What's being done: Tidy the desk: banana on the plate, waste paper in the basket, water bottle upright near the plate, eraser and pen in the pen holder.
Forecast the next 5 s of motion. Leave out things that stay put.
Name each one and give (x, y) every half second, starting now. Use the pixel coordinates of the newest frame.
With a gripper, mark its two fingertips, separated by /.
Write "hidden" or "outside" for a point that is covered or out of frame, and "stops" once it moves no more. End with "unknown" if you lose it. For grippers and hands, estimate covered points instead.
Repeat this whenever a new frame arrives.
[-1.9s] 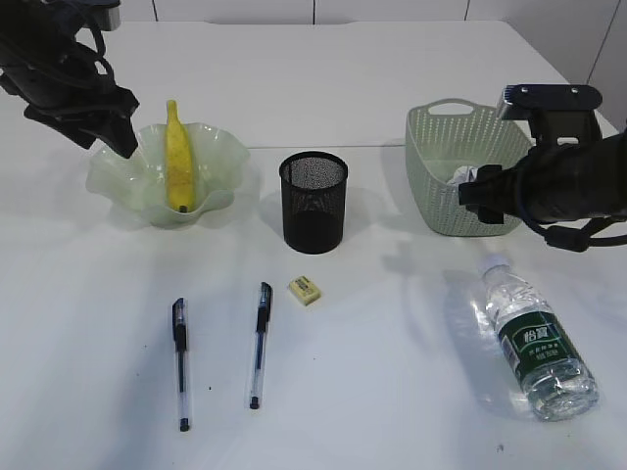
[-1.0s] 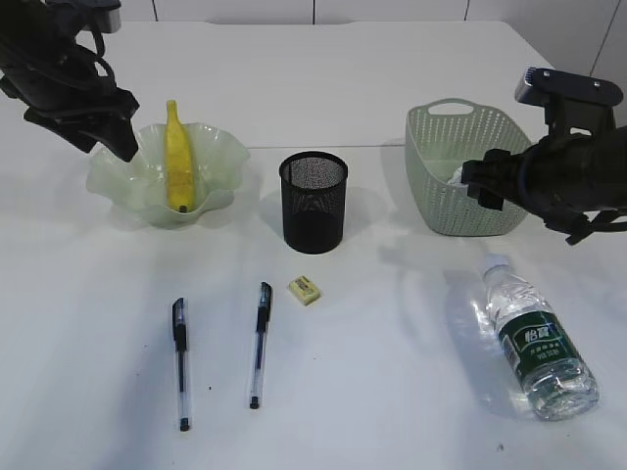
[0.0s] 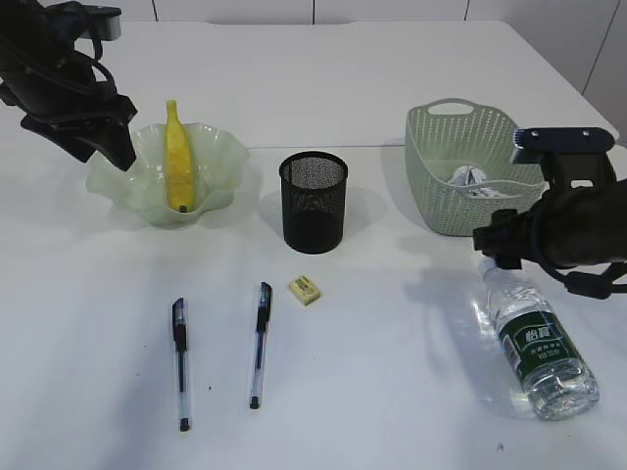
clear water bottle with green label: (538, 342) (538, 342) (538, 342) (536, 344) (536, 346) (545, 344) (556, 343) (555, 341) (552, 340) (547, 336) (540, 329)
robot's left gripper: (96, 155)/(130, 161) (95, 159)/(129, 165) (94, 161)/(128, 167) (94, 164)/(128, 170) (94, 167)/(128, 173) (94, 168)/(128, 174) (95, 171)/(129, 176) (94, 173)/(128, 177) (95, 175)/(129, 179) (92, 182)/(126, 186) (93, 182)/(128, 186)
robot's right gripper: (480, 248)/(526, 245) (487, 273)/(533, 269) (487, 265)/(533, 261) (485, 296)/(530, 292) (487, 287)/(533, 282) (486, 288)/(531, 283) (500, 289)/(547, 282) (513, 327)/(561, 319) (513, 328)/(561, 318) (502, 322)/(548, 311) (499, 316)/(544, 305)

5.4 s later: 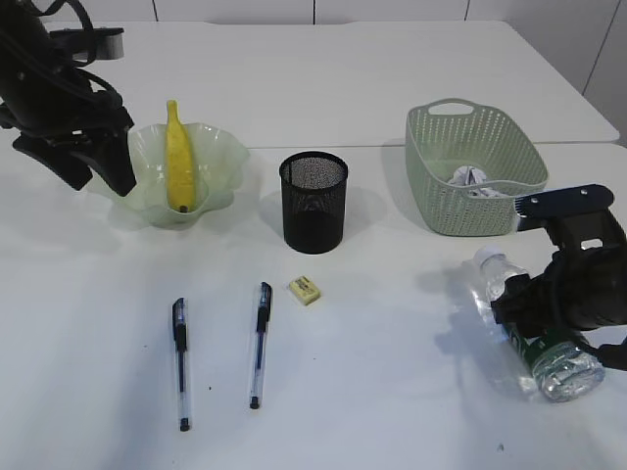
clear water bottle with green label: (539, 328) (520, 334) (525, 348) stops
robot's right gripper: (499, 315)/(544, 303) (480, 318)/(523, 308) (486, 329)/(531, 321) (487, 315)/(533, 306) (483, 291)/(528, 281) (473, 295)/(516, 285) (470, 299)/(513, 291) (466, 302)/(508, 293) (469, 300)/(511, 290) (470, 314)/(511, 303) (470, 320)/(511, 308)

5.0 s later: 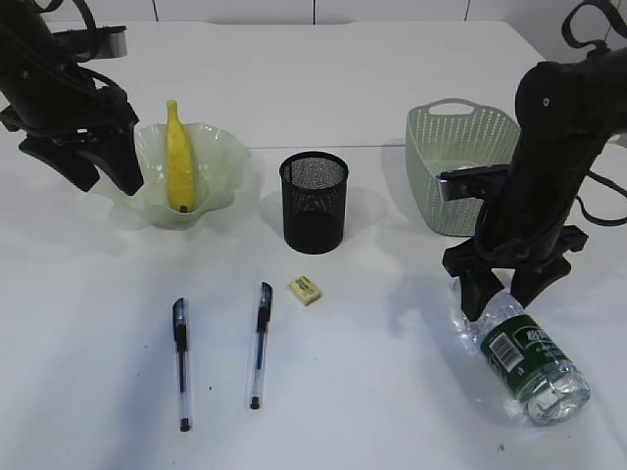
clear water bottle with green label: (521, 346) (525, 354) (527, 358) (527, 358) (527, 356) (511, 315) (486, 262) (465, 227) (444, 192) (410, 146) (406, 140)
robot's left gripper: (99, 184)/(137, 186) (99, 184)/(137, 186) (100, 184)/(137, 186) (100, 184)/(137, 186) (100, 184)/(137, 186) (100, 184)/(137, 186) (100, 184)/(137, 186) (102, 180)/(139, 182) (105, 175)/(142, 177) stops
robot's right gripper: (470, 320)/(511, 308) (472, 329)/(513, 318) (474, 336)/(515, 325) (473, 337)/(515, 325) (477, 335)/(510, 326) (466, 302)/(497, 294) (442, 237)/(472, 231) (430, 217)/(460, 211) (404, 172)/(430, 166) (368, 115)/(392, 112) (366, 115)/(391, 111)

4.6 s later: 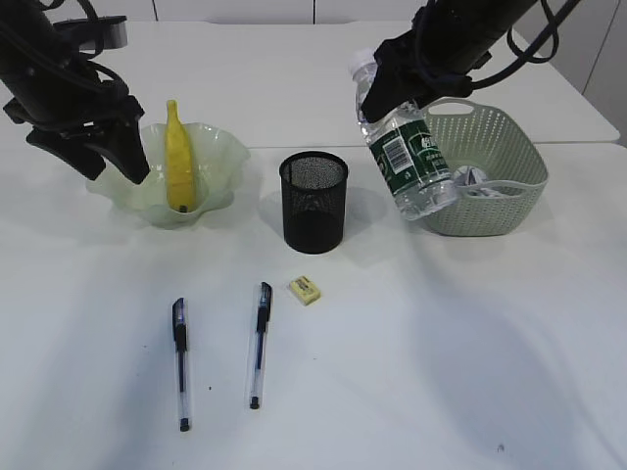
clear water bottle with green label: (406, 140) (405, 140) (382, 130) (339, 99) (310, 57) (306, 43) (305, 36) stops
robot's left gripper: (106, 173)/(143, 175) (107, 170)/(144, 172) (108, 168)/(145, 170) (108, 167)/(146, 169) (113, 155)/(149, 158) (112, 149)/(147, 154) (134, 128)/(158, 131) (138, 89)/(157, 91) (149, 17)/(158, 17) (135, 32)/(139, 32) (149, 101)/(153, 104)
robot's right gripper: (366, 114)/(391, 111) (366, 115)/(391, 111) (341, 102)/(364, 101) (306, 77)/(324, 76) outside outside outside stops

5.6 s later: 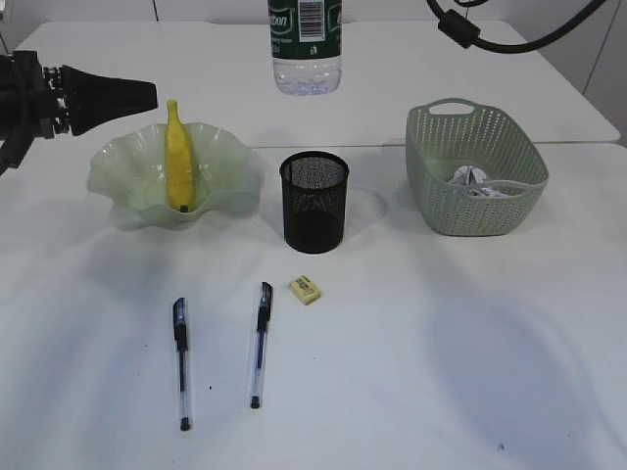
clear water bottle with green label: (306, 36) (306, 36) (309, 41) (307, 41) (303, 38) (304, 52) stops
robot's left gripper: (147, 99)/(152, 99) (147, 99)/(152, 98) (148, 100)/(153, 100) (150, 93)/(155, 92) (191, 93)/(202, 94) (191, 93)/(203, 94) (207, 96)/(218, 98) (219, 67)/(245, 71) (250, 71)/(280, 78) (263, 45)/(293, 53) (280, 41)/(311, 49)

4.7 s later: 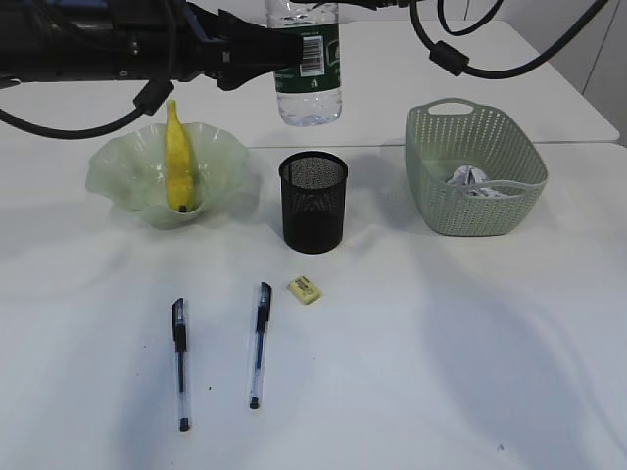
clear water bottle with green label: (305, 55) (305, 55) (305, 55) (307, 55) (304, 49) (290, 51) stops
robot's left gripper: (263, 37)/(293, 45) (289, 42)/(321, 51) (285, 44)/(317, 53) (289, 52)/(321, 60) (292, 45)/(324, 54) (299, 31)/(330, 40) (302, 34)/(328, 40) stops

